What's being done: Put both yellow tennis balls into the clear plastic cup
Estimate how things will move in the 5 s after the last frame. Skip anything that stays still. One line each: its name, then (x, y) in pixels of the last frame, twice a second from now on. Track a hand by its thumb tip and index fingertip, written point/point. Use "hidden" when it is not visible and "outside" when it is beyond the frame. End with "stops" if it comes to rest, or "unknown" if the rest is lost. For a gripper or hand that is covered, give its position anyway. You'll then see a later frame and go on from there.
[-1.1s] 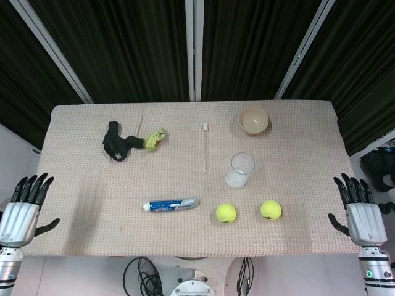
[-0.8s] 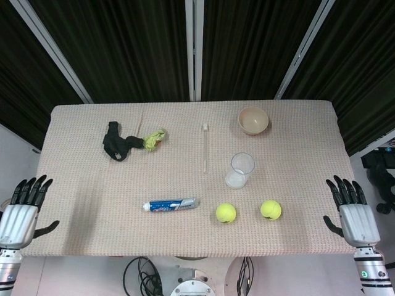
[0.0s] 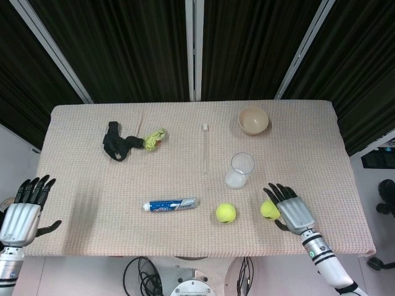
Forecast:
yellow tennis ball: (270, 210) (270, 205) (268, 179) (250, 158) (242, 164) (236, 177) stops
yellow tennis ball: (226, 213) (226, 213) (226, 213) (226, 213) (226, 213) (226, 213) (226, 213) (226, 213) (225, 211) (224, 191) (239, 162)
left robot hand: (61, 221)/(55, 179) (60, 221)/(54, 179) (60, 221)/(53, 179) (58, 220)/(51, 178) (57, 219)/(51, 177) (57, 220)/(50, 178) (56, 221)/(50, 179) (55, 222)/(47, 180) stops
right robot hand: (275, 221)/(264, 189) (270, 215)/(262, 196) (267, 189)/(260, 168) (250, 169)/(241, 147) (243, 173)/(231, 146) (238, 187)/(222, 156) (232, 223)/(209, 200) (235, 224)/(215, 204) (232, 220)/(216, 204) (231, 201)/(216, 182) (244, 173)/(232, 151)

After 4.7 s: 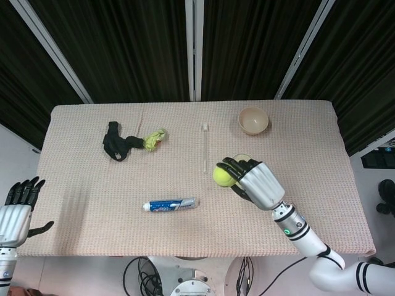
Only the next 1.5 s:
yellow tennis ball: (224, 176) (246, 155) (240, 165) (240, 169)
right robot hand: (231, 186)/(217, 165) (251, 166)/(241, 143) (251, 177)/(238, 138) (283, 184)/(282, 144)

